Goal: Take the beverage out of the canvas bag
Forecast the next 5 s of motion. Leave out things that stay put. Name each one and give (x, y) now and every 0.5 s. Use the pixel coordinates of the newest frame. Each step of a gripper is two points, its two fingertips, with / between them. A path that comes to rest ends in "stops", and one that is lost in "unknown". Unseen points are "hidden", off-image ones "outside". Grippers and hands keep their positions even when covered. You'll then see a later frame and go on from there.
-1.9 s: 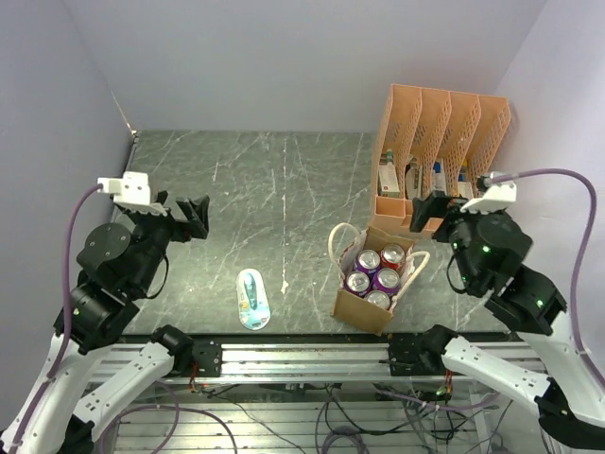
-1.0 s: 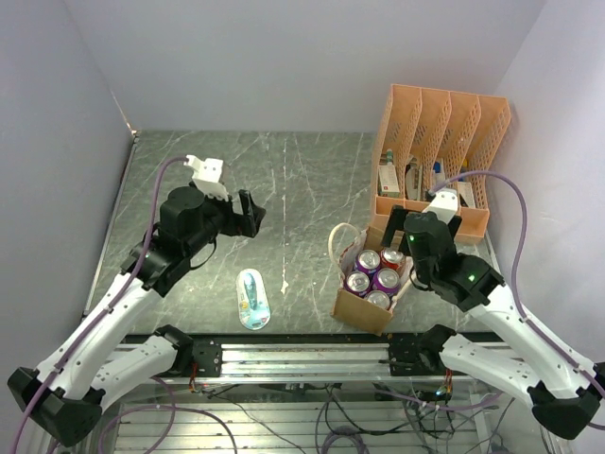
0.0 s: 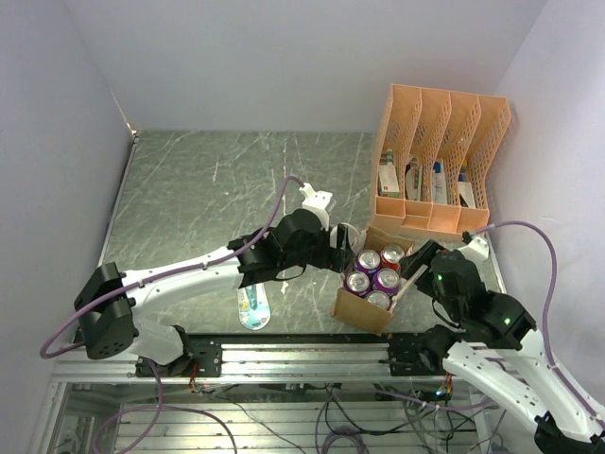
brown canvas bag: (372, 281) (362, 280) (340, 278) (324, 280) (316, 280) stops
purple soda can: (385, 283) (376, 281) (355, 277) (337, 276) (329, 276) (328, 276) hidden (328, 276) stops
purple soda can: (366, 266) (360, 263) (339, 261) (317, 262) (307, 262) (307, 262) hidden (307, 262) stops
red cola can: (389, 261) (383, 259) (361, 256) (341, 254) (331, 253) (331, 253) hidden (331, 253) hidden hidden hidden
purple soda can: (356, 287) (349, 283) (329, 282) (310, 284) (302, 285) (302, 285) hidden (302, 285) stops
silver-topped can: (376, 304) (368, 301) (348, 298) (331, 297) (324, 298) (323, 299) hidden (323, 299) stops
robot's left gripper: (328, 248)/(354, 257) (331, 249)/(331, 249) (290, 252)/(291, 252) (270, 283)/(270, 283) stops
robot's right gripper: (402, 259)/(425, 273) (391, 268)/(398, 271) (344, 265)/(347, 264) (346, 282)/(350, 282) (348, 258)/(364, 258) (336, 246)/(367, 238) (320, 273)/(352, 255) (330, 239)/(369, 223) (311, 262)/(339, 245) (313, 266)/(341, 257) (315, 276)/(342, 269)

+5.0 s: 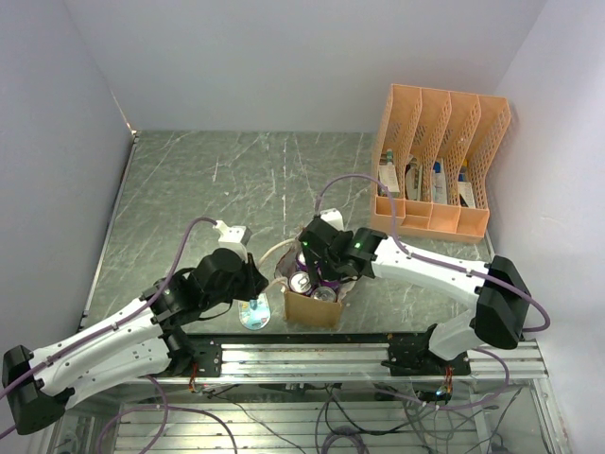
purple soda can: (328, 276) hidden hidden (326, 275) (319, 271) (310, 264) (308, 243) (355, 203) hidden (392, 259) (394, 256)
robot's right gripper: (315, 276)/(342, 269) (314, 282)/(340, 276) (316, 282)/(339, 275) (320, 273)/(344, 267) (316, 267)/(338, 263) (306, 262)/(326, 259) (309, 240)/(322, 241) (351, 202)/(371, 206) (397, 246)/(424, 252) (387, 259)/(412, 265) (387, 246)/(410, 253)

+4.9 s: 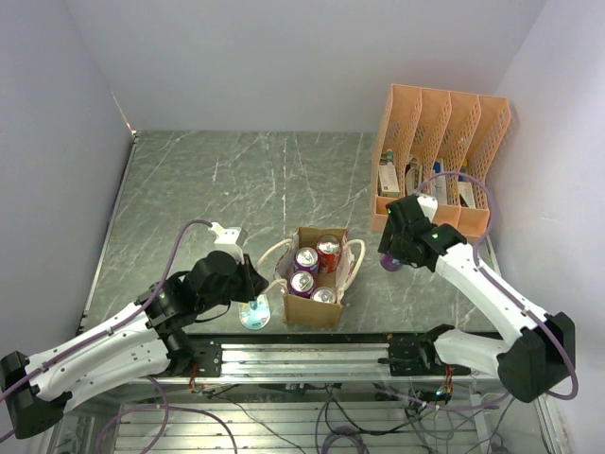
purple soda can: (394, 256) (392, 253) (389, 249) stops
robot's right gripper: (387, 247)/(410, 254) (384, 239)/(406, 247) (382, 237)/(404, 244) (378, 238)/(400, 245) (378, 238)/(400, 245) (379, 229)/(411, 239) (376, 210)/(409, 216) (295, 241)/(324, 227) (293, 269)/(328, 261) (293, 261)/(328, 269) (291, 260)/(322, 270)

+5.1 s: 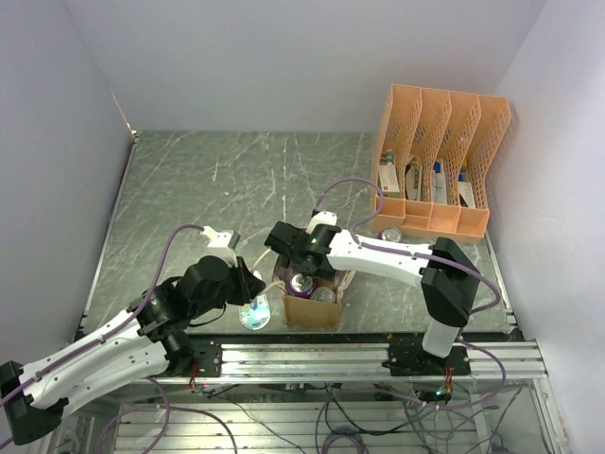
purple soda can: hidden hidden hidden (300, 261) (304, 258) (314, 244) (356, 212) hidden hidden hidden (413, 252)
robot's right gripper: (292, 261)/(322, 271) (294, 263)/(321, 270) (294, 263)/(316, 268) (289, 255)/(312, 258) (294, 252)/(318, 252) (307, 243)/(330, 240) (346, 212)/(373, 210) (417, 207)/(442, 220) (434, 224)/(455, 240) (427, 240)/(445, 256) (415, 240)/(432, 256)

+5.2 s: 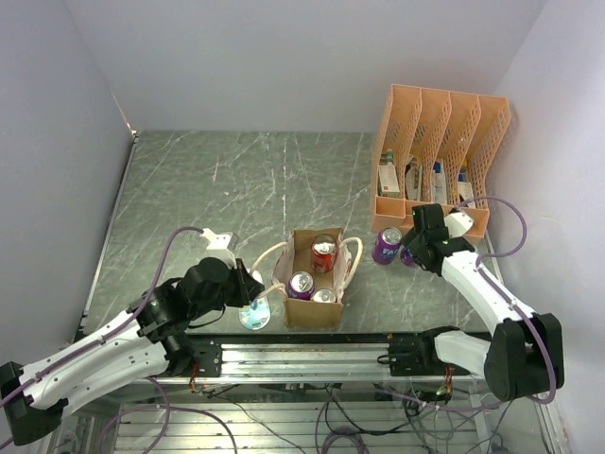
robot's right gripper: (411, 242)/(428, 258) (410, 243)/(427, 258) (407, 241)/(429, 258) (414, 228)/(441, 249) (410, 208)/(440, 224) (360, 210)/(380, 207) (318, 229)/(338, 216) (295, 247)/(321, 231) (304, 257)/(335, 242) stops

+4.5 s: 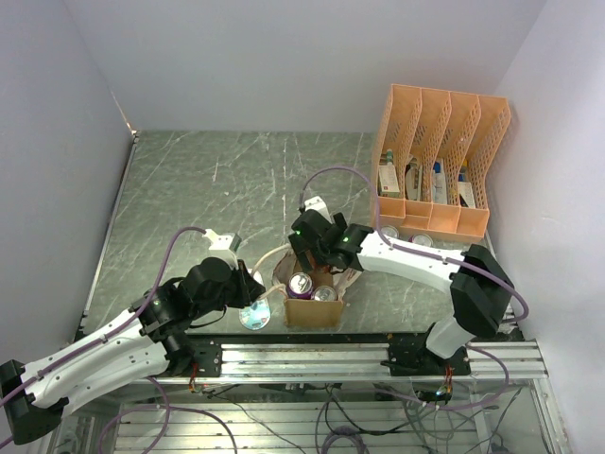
red cola can: (320, 254) hidden hidden (310, 255) (310, 242) (332, 230) (386, 233) hidden hidden (377, 281) (377, 281)
robot's right gripper: (308, 260)/(339, 246) (305, 260)/(336, 246) (312, 259)/(330, 251) (303, 255)/(324, 246) (302, 245)/(320, 240) (322, 230)/(335, 224) (379, 228)/(399, 229) (402, 250)/(425, 259) (386, 274)/(408, 283) (375, 271)/(397, 281) (375, 274)/(397, 283)

